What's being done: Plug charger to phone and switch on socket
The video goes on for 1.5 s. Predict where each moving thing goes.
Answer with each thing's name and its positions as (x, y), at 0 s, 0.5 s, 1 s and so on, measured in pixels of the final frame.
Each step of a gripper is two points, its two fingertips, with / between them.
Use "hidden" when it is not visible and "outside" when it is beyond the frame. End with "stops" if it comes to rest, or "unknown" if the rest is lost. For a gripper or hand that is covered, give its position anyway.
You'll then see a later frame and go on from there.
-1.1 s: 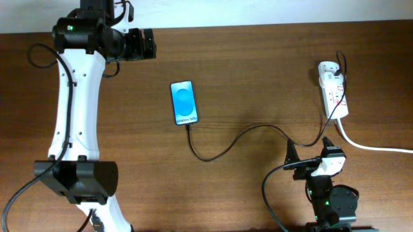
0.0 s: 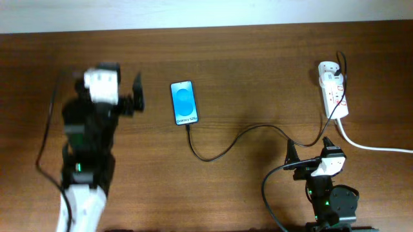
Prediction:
robot's left gripper: (99, 73)/(138, 78) (106, 142)/(142, 146) stops

